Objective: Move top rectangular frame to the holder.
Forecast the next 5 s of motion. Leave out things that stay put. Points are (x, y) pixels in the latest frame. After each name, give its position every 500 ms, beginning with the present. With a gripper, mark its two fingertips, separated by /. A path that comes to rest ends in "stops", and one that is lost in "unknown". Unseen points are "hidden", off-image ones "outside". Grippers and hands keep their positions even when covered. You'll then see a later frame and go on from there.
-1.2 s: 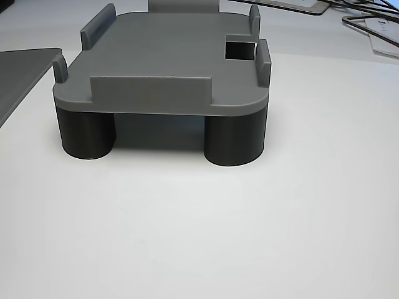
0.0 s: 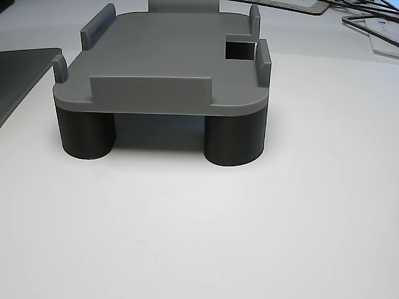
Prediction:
black rectangular frame with beige tape: hidden hidden hidden hidden hidden hidden hidden hidden hidden (172, 14) (171, 25)
black robot gripper: outside outside outside outside outside outside outside outside outside (79, 35)/(95, 31) (77, 44)/(94, 39)

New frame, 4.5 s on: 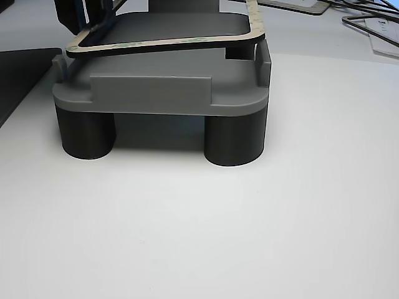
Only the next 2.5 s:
black rectangular frame with beige tape: (172, 14) (171, 25) (171, 34) (170, 42) (170, 47) (170, 47)
black robot gripper: (79, 35)/(95, 31) (77, 44)/(94, 39) (77, 49)/(94, 43) outside outside outside

